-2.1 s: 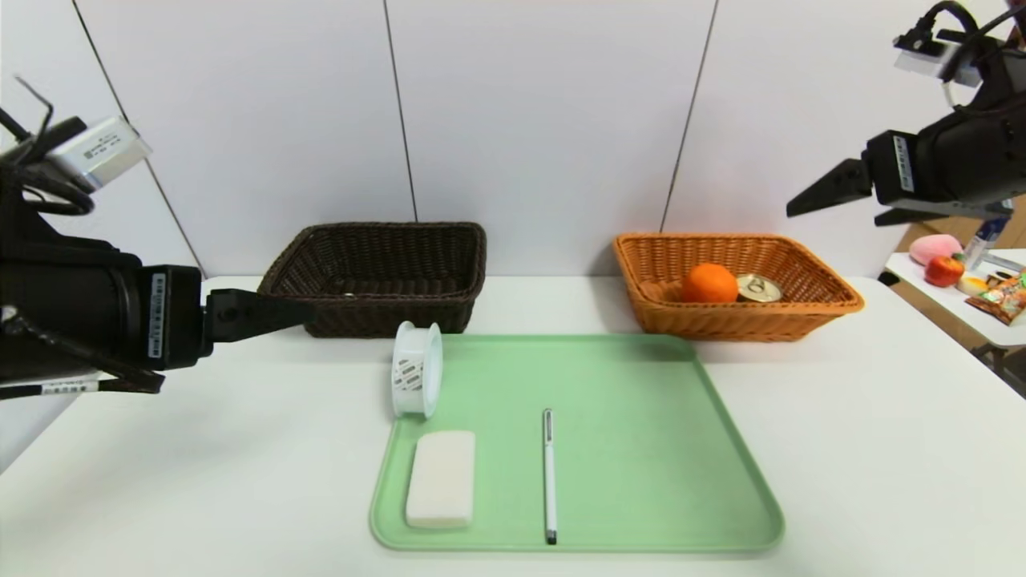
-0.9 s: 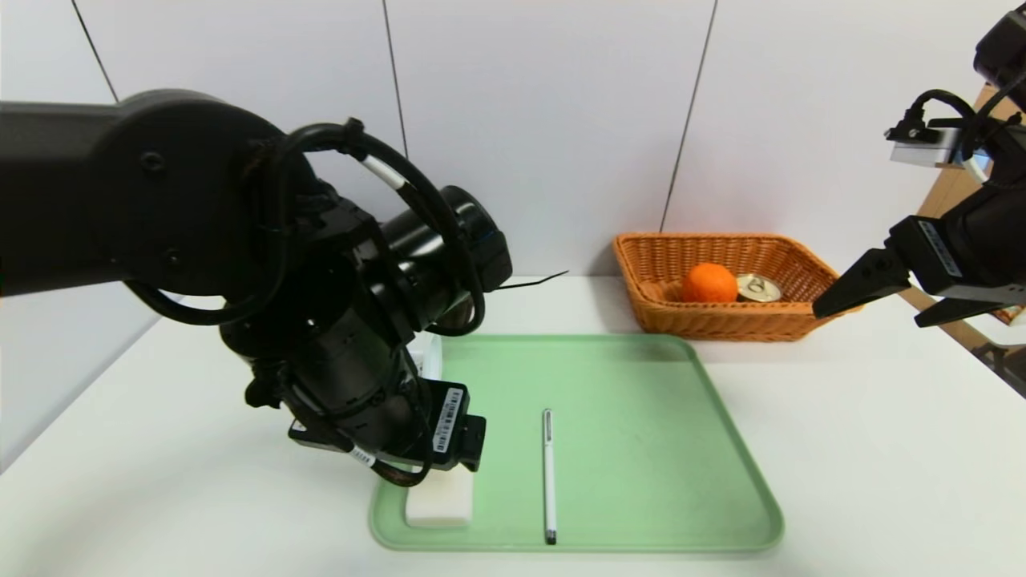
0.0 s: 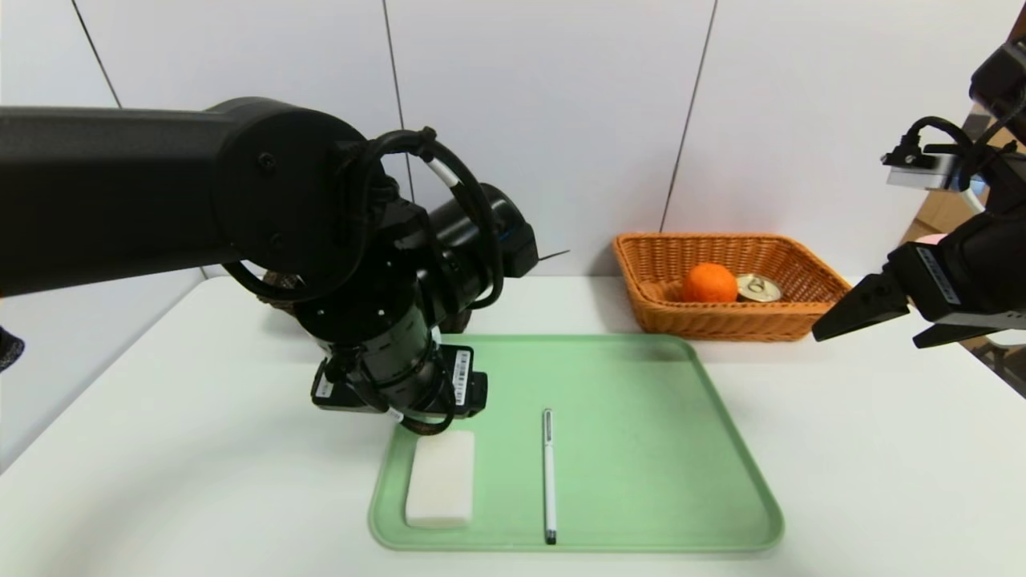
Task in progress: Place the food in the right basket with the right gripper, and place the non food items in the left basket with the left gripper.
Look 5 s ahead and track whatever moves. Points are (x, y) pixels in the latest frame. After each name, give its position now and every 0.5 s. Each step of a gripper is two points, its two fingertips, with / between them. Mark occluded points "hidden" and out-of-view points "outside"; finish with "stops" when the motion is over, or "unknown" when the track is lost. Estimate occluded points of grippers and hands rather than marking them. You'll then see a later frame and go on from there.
white tape spool: hidden (417, 369) (417, 369) (418, 369) (426, 368) (449, 356) (448, 306) (367, 224) (328, 202) (326, 222) (331, 243)
robot's left gripper: (354, 405)/(460, 413) (375, 359)/(465, 360) (389, 359)/(471, 361) (398, 361)/(451, 363) (412, 360)/(437, 361) (438, 351)/(465, 350) (479, 250)/(506, 243) (367, 189)/(392, 183) (319, 196)/(343, 194) (316, 217)/(338, 216) (320, 231)/(342, 230)
robot's right gripper: (836, 333)/(934, 335) (837, 338)/(935, 339) (836, 341)/(934, 342) (819, 347)/(914, 347) (819, 349)/(914, 349) (821, 349)/(916, 349) (825, 358)/(921, 358) (826, 358)/(921, 358) (818, 339)/(912, 339) (801, 294)/(893, 293) (798, 303)/(890, 302)

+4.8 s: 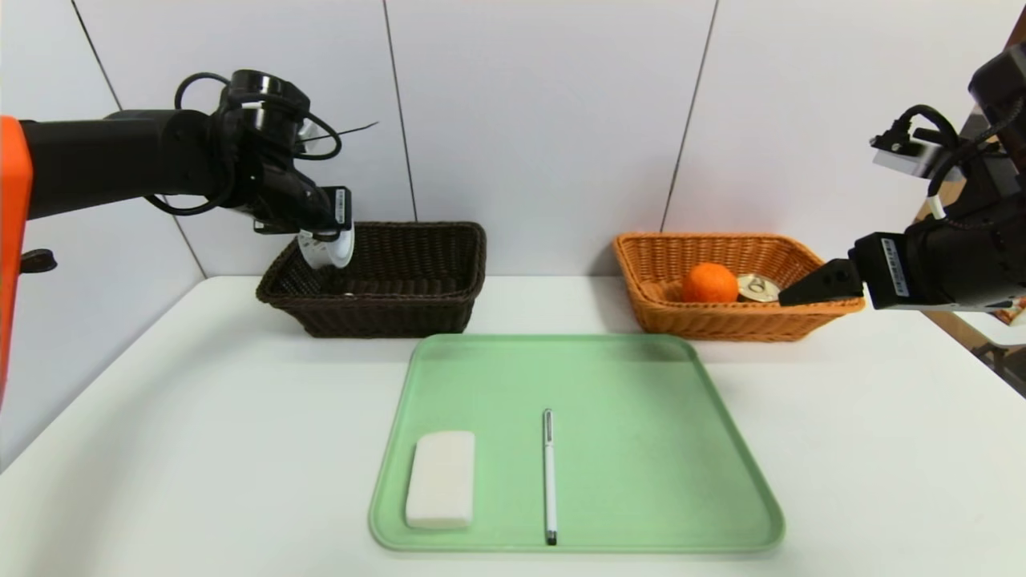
white tape spool: (325, 234) (340, 257) (355, 281) hidden hidden hidden hidden hidden hidden hidden hidden
robot's left gripper: (318, 225)/(340, 224) (315, 238)/(346, 237) (306, 197)/(362, 195) (351, 262)/(438, 264) (355, 384)/(464, 374) (378, 433)/(488, 430) (374, 457)/(481, 454) (386, 473)/(490, 470) (392, 479)/(492, 476) (395, 482)/(491, 478) (395, 486)/(484, 484)
robot's right gripper: (799, 299)/(891, 299) (800, 306)/(892, 306) (799, 319)/(891, 318) (794, 326)/(885, 324) (797, 337)/(888, 335) (801, 336)/(894, 334) (804, 336)/(897, 335) stops

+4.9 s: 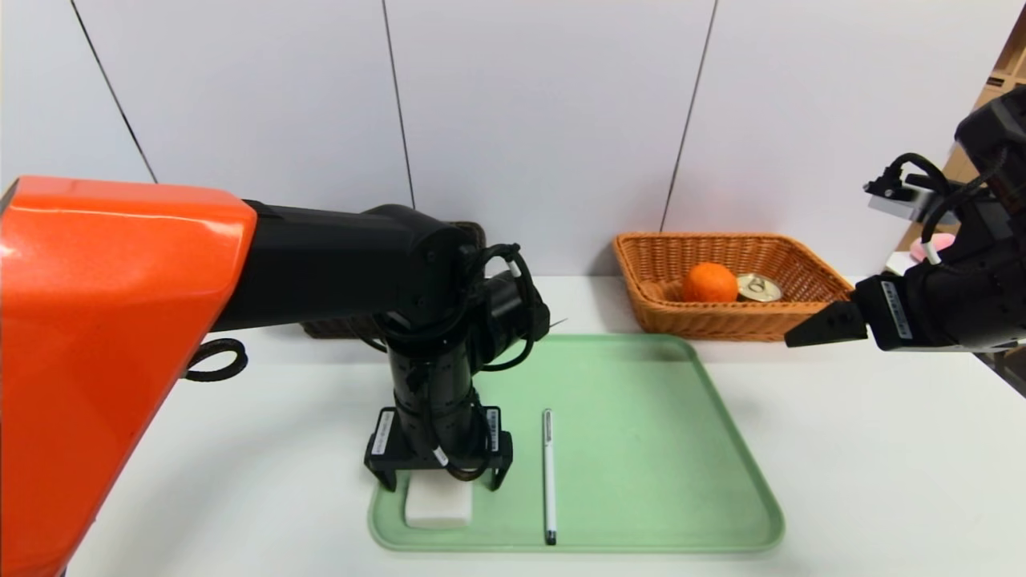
white soap bar: (441, 478) (441, 478) (428, 395) (413, 307) (403, 234) (423, 261) (443, 288) stops
robot's left gripper: (393, 487)/(488, 484) (412, 487)/(467, 485) (429, 444)/(484, 442) (406, 274)/(453, 260) (384, 231)/(421, 217) (400, 255)/(434, 246) (394, 261)/(442, 249) (327, 183)/(399, 176) outside/(48, 98) outside outside
robot's right gripper: (807, 341)/(900, 339) (810, 341)/(903, 340) (812, 348)/(906, 346) (813, 349)/(906, 347) (811, 351)/(905, 348) (813, 351)/(906, 348) (813, 354)/(907, 351) (827, 301)/(926, 294) (930, 203)/outside outside outside

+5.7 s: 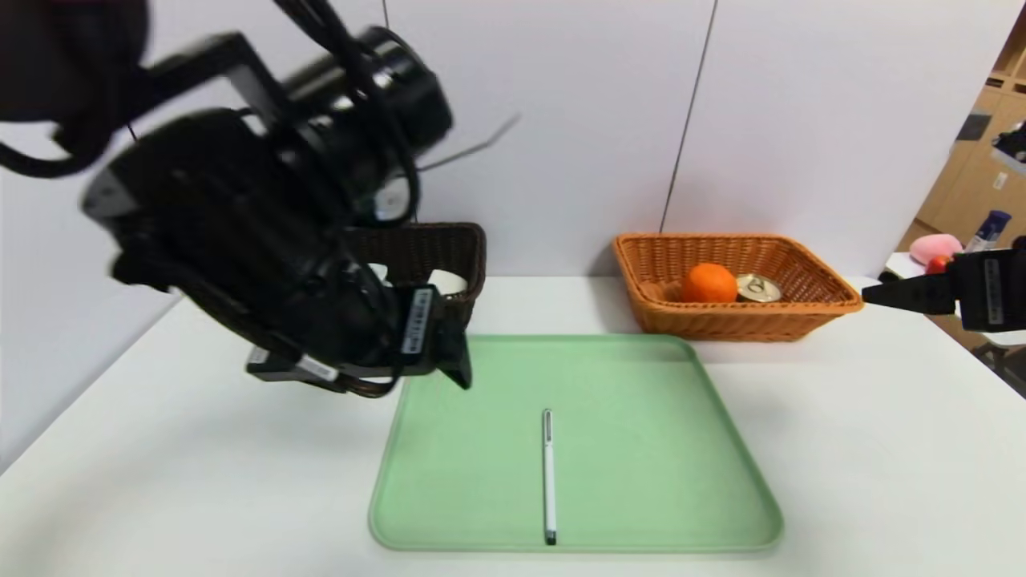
white pen: (548, 476) (548, 476) (548, 476) (548, 476) (548, 476) (548, 476) (547, 476) (544, 476) (557, 468) (541, 298) (412, 210)
robot's left gripper: (324, 385)/(443, 379) (454, 424)/(559, 437) (484, 429)/(579, 455) (490, 443)/(583, 464) (496, 447)/(586, 465) (497, 455)/(586, 468) (500, 461)/(584, 474) (542, 473)/(546, 474) (554, 465)/(557, 466) (564, 291)/(567, 291) (384, 202)/(386, 201)
robot's right gripper: (890, 295)/(996, 284) (859, 325)/(959, 316) (863, 353)/(963, 343) (864, 371)/(963, 360) (861, 376)/(959, 365) (862, 383)/(960, 372) (862, 384)/(959, 372) (858, 383)/(954, 371) (854, 385)/(950, 371) (853, 388)/(949, 374) (848, 390)/(943, 376)

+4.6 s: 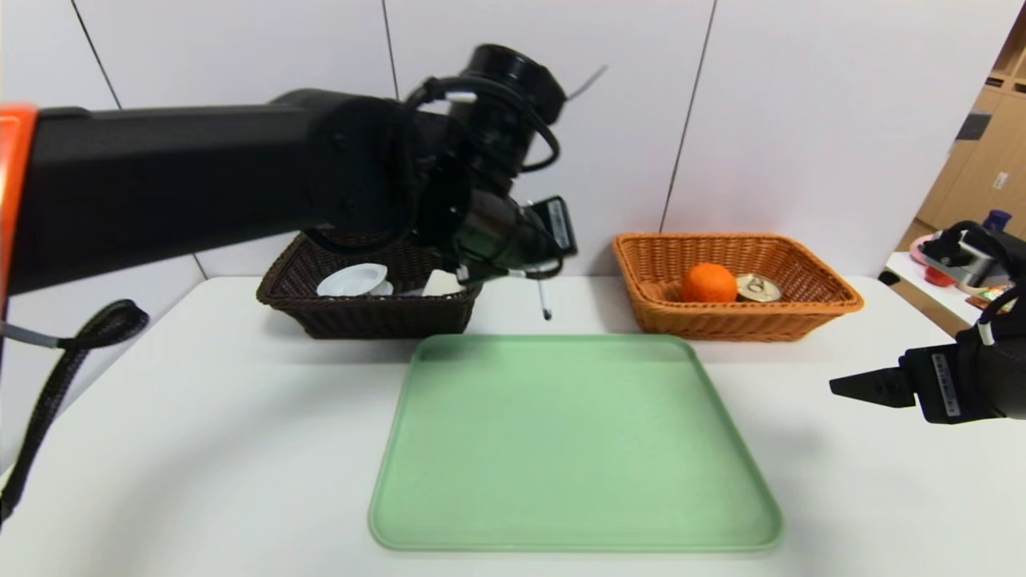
white pen: (537, 260) (381, 198) (350, 214) (345, 230) (351, 236) (345, 287) stops
robot's left gripper: (527, 252)/(529, 252) (368, 192)/(370, 192) (345, 214)/(347, 213) (345, 232)/(347, 232) (337, 231)/(351, 228) (313, 221)/(361, 209) (203, 120)/(295, 112) outside outside outside outside
robot's right gripper: (852, 389)/(948, 375) (847, 391)/(942, 377) (846, 390)/(941, 377) (847, 389)/(941, 375) (848, 388)/(943, 374) (855, 386)/(951, 372) (904, 354)/(1010, 341) outside outside outside outside

